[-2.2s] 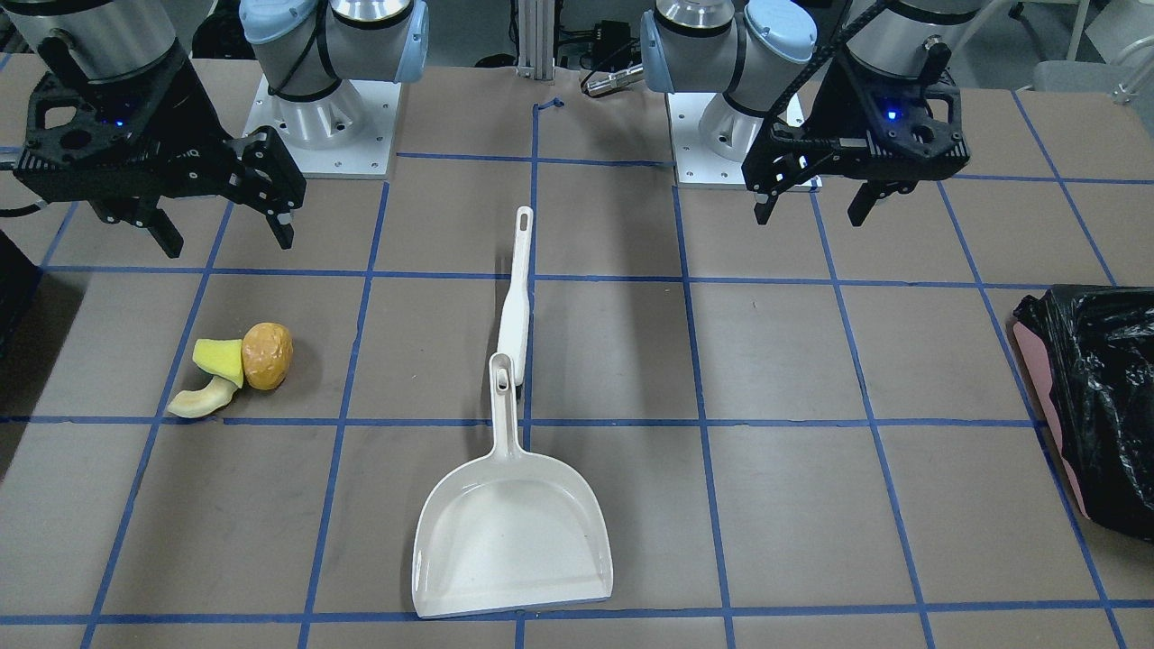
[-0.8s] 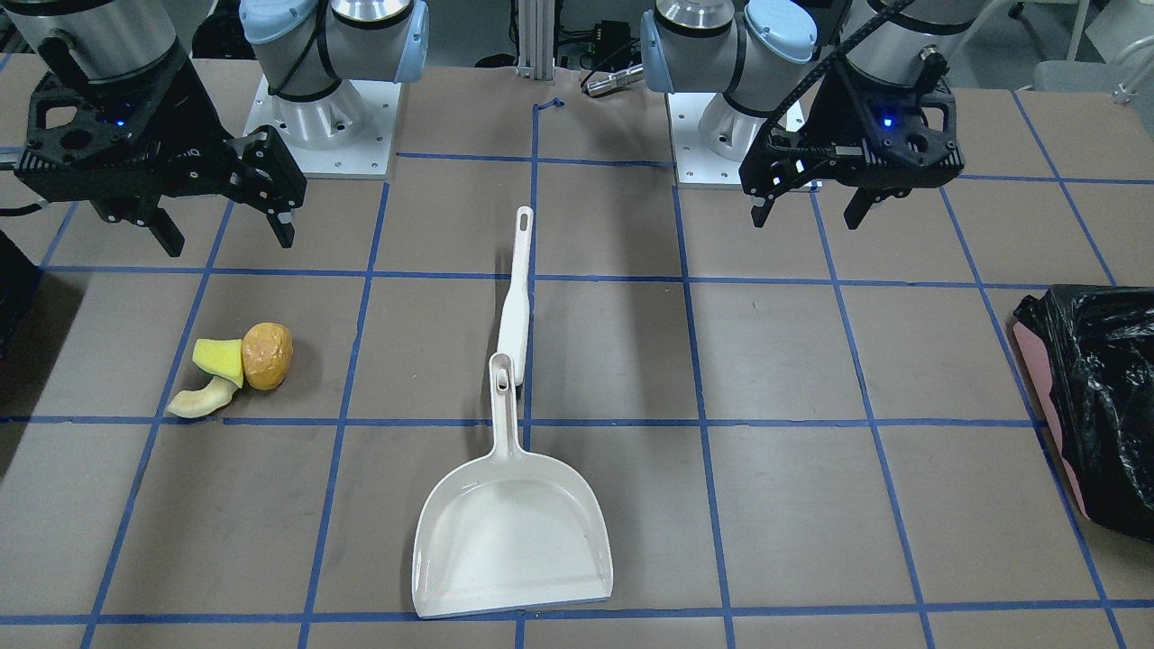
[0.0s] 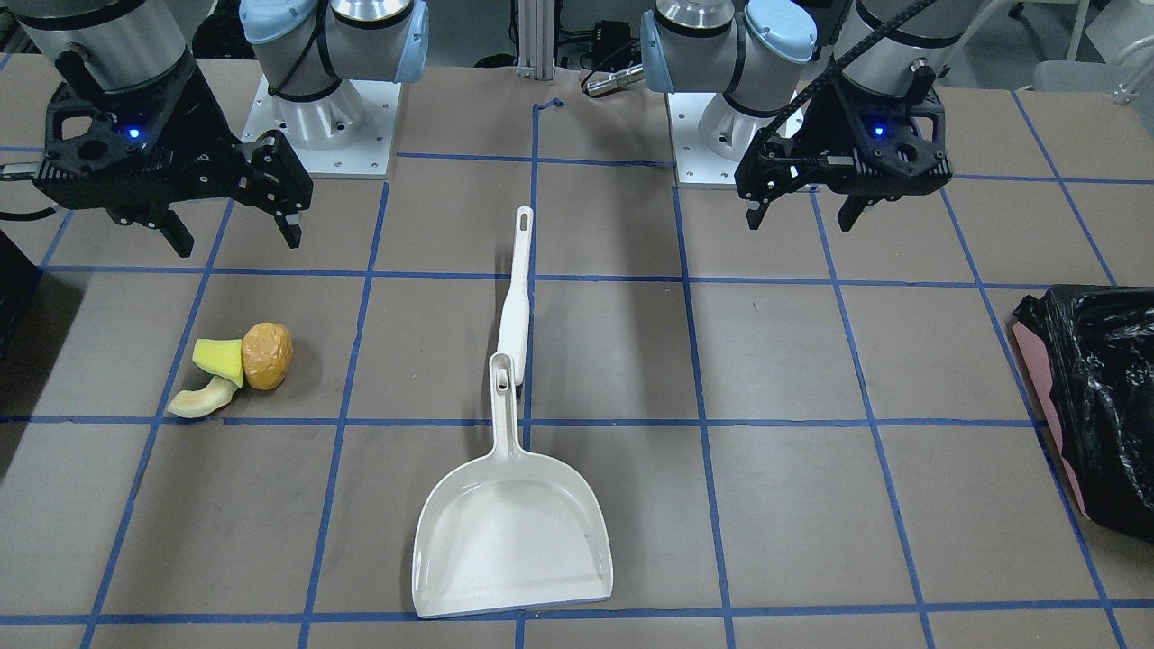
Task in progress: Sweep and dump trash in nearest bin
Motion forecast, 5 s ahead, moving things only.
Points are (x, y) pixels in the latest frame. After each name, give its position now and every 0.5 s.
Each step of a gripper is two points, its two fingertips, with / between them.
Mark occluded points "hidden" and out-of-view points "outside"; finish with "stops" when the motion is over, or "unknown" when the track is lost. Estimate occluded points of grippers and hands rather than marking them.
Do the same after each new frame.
white dustpan: (512, 514) (512, 514) (512, 514) (512, 514) (512, 514) (512, 514) (512, 514) (512, 514) (519, 512) (461, 486) (376, 448)
white hand brush: (516, 303) (516, 303) (516, 303) (516, 303) (516, 303) (516, 303) (516, 303) (516, 303) (516, 303) (522, 315) (532, 332)
robot's left gripper: (838, 226)/(754, 225) (752, 229)/(676, 225) (666, 221)/(596, 213) (607, 222)/(544, 210) (579, 214)/(519, 202) (563, 228)/(504, 217) (549, 240)/(495, 231) (537, 245)/(503, 239) (528, 245)/(511, 242) (535, 244)/(518, 241) (550, 257)/(532, 256)
robot's right gripper: (296, 244)/(197, 252) (344, 297)/(256, 308) (429, 330)/(350, 340) (494, 347)/(421, 357) (518, 362)/(447, 369) (542, 370)/(474, 375) (542, 369)/(482, 374) (538, 367)/(483, 372) (523, 368)/(498, 370) (491, 361)/(465, 364) (383, 306)/(354, 311)

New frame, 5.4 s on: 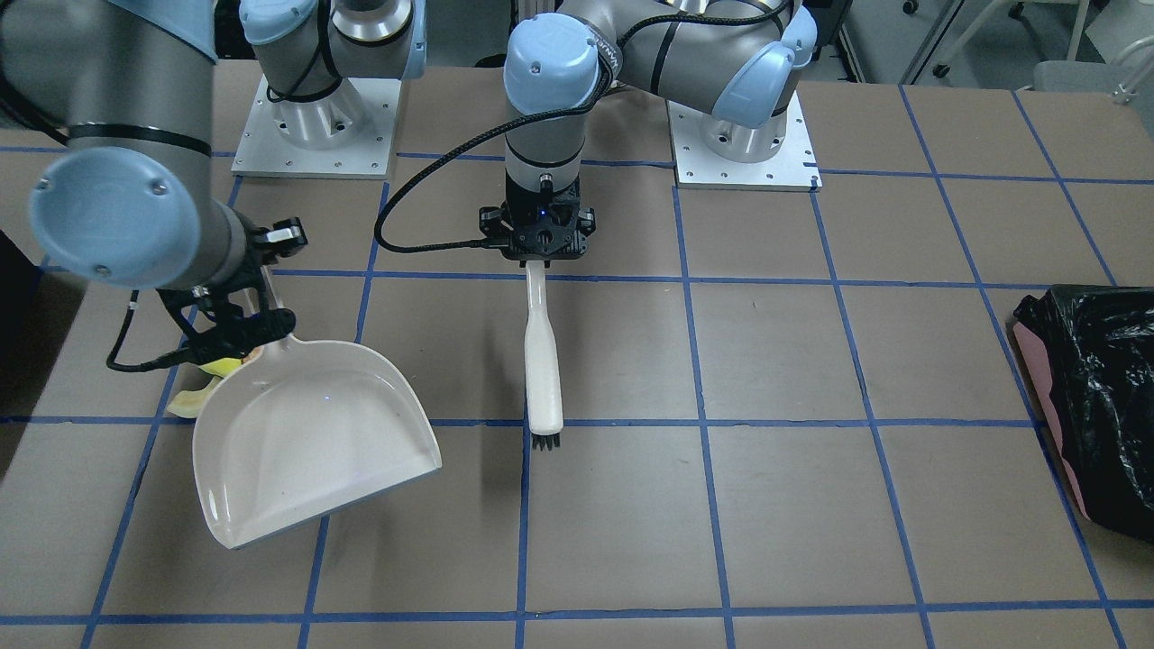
white dustpan: (308, 418) (232, 356) (167, 314) (123, 310) (79, 305) (69, 317) (66, 332) (69, 339) (76, 342) (84, 341) (93, 339)
white hand brush: (539, 346) (528, 343) (502, 340) (445, 339) (389, 337) (358, 327) (331, 316) (314, 314) (304, 318) (272, 320) (232, 320)
brown potato: (267, 355) (267, 355) (267, 355) (267, 355) (267, 355) (267, 355) (267, 355) (266, 355) (265, 355) (235, 348) (192, 337)
yellow sponge piece: (218, 359) hidden hidden hidden (218, 359) (218, 359) (218, 359) (218, 359) (218, 359) (188, 363) (145, 370)
pale curved fruit slice: (202, 398) (202, 398) (202, 398) (202, 398) (202, 398) (202, 398) (202, 398) (202, 398) (202, 398) (183, 391) (157, 380)
robot's left gripper: (545, 264)/(525, 264) (521, 263)/(502, 266) (484, 262)/(465, 266) (422, 261)/(403, 264) (368, 269)/(348, 273) (329, 264)/(310, 269) (309, 258)/(290, 263) (297, 250)/(279, 254) (289, 256)/(270, 259) (278, 261)/(258, 263) (245, 277)/(225, 276)
robot's right gripper: (277, 258)/(247, 267) (150, 184)/(121, 199) (41, 174)/(15, 193) outside outside outside outside outside outside outside outside

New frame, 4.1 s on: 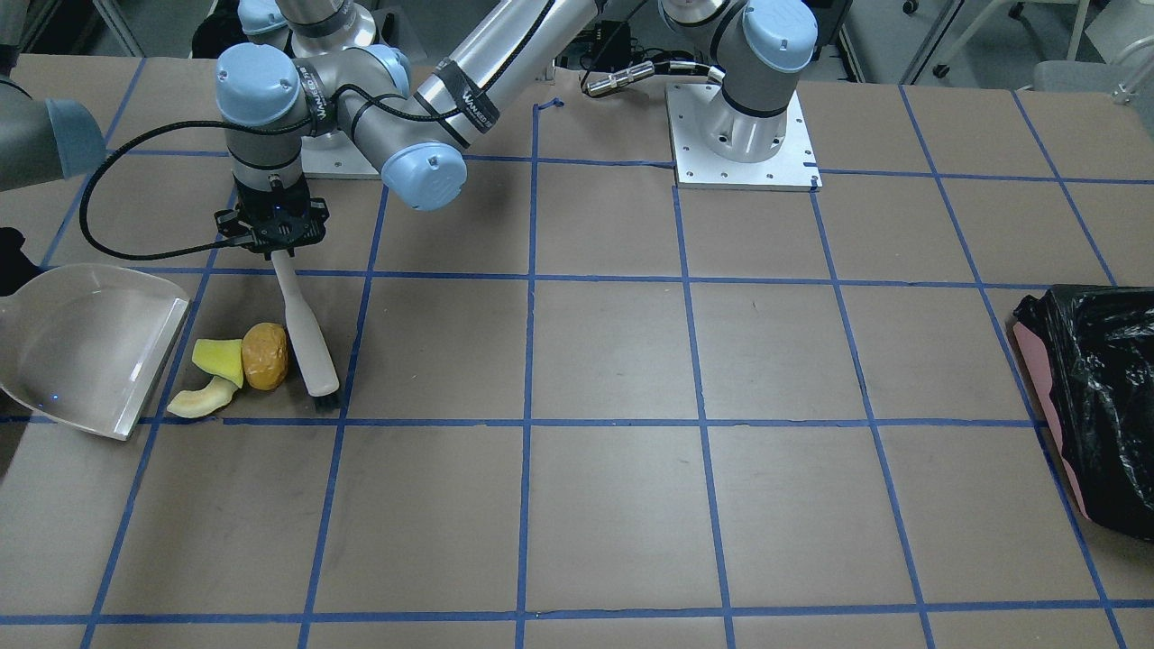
white dustpan: (78, 343) (86, 341) (95, 339) (104, 337) (104, 339) (103, 342) (88, 342) (69, 341) (45, 330) (8, 290) hidden
white hand brush: (301, 319) (260, 320) (219, 320) (178, 321) (204, 315) (232, 308) (300, 327) (381, 356) (456, 372) (510, 354) (529, 337)
brown potato: (265, 355) (222, 344) (180, 334) (137, 323) (144, 324) (153, 326) (136, 324) (110, 320) (74, 313) (8, 298) hidden
yellow sponge piece: (218, 359) (175, 365) (132, 372) (88, 378) (97, 378) (109, 377) (89, 376) (58, 374) (34, 373) hidden hidden
pale curved fruit slice: (202, 398) (175, 388) (149, 377) (122, 366) (133, 369) (146, 372) (128, 372) (98, 371) (76, 370) hidden hidden
robot's left gripper: (288, 256)/(269, 259) (268, 266)/(248, 267) (236, 280)/(216, 278) (215, 265)/(195, 261) (215, 237)/(195, 233) (253, 239)/(233, 237) (299, 243)/(279, 242) (384, 269)/(364, 269) (472, 280)/(451, 280) (529, 264)/(509, 263) (553, 247)/(534, 246)

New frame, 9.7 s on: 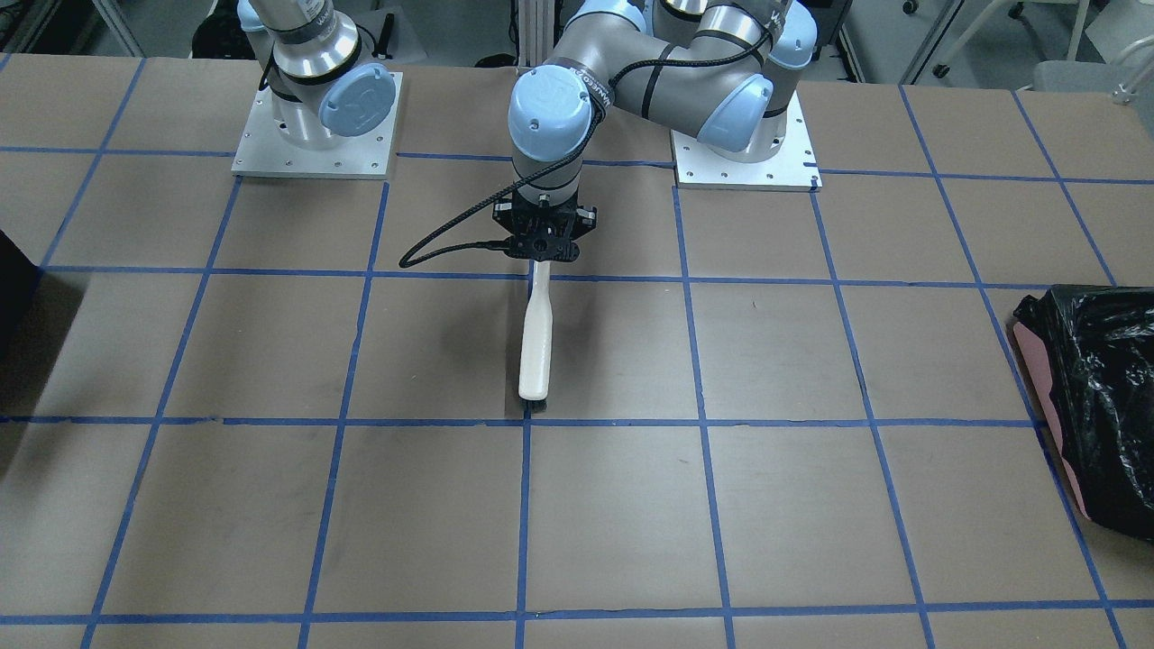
white dustpan: hidden hidden (0, 334) (7, 357) (35, 395) (80, 424) (126, 454) (220, 501) (319, 550) (389, 558) (447, 550)
robot's left gripper: (553, 245)/(535, 243) (554, 245)/(537, 244) (559, 246)/(534, 244) (562, 246)/(528, 243) (587, 239)/(520, 236) (666, 254)/(586, 255) (714, 242)/(629, 244) (781, 250)/(694, 249) (782, 246)/(696, 243) (777, 236)/(690, 228) (797, 227)/(710, 216)
robot's right gripper: outside outside outside outside outside (67, 259)/(32, 263) (153, 287)/(120, 289) (239, 347)/(206, 349) (332, 383)/(301, 386) (454, 400)/(424, 404) (506, 394)/(478, 398)

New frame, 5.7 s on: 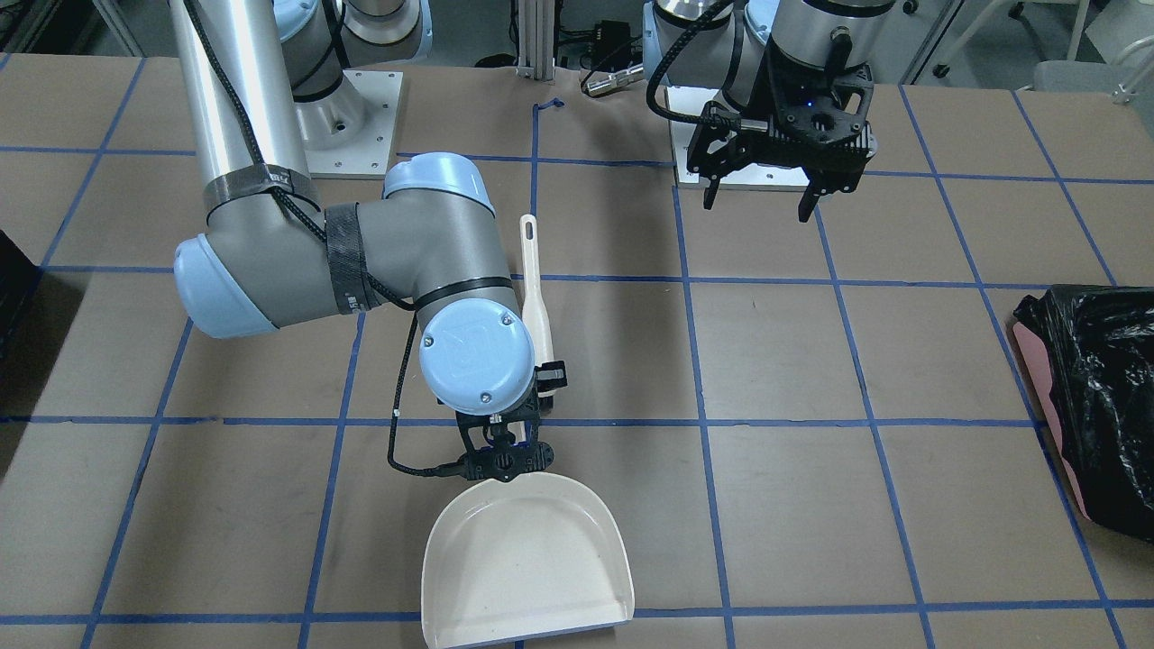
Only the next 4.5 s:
robot's left gripper: (798, 217)/(711, 206) (801, 208)/(715, 198) (799, 191)/(713, 181) (797, 189)/(712, 179) (795, 190)/(710, 180) (795, 192)/(710, 182) (804, 205)/(717, 195) (812, 222)/(723, 212) stops
robot's right gripper: (522, 383)/(496, 387) (532, 381)/(506, 384) (534, 378)/(508, 382) (535, 376)/(510, 379) (536, 376)/(510, 379) (554, 383)/(491, 386) (515, 380)/(436, 381) (403, 286)/(312, 280) (277, 230)/(180, 218) (271, 266)/(173, 249)

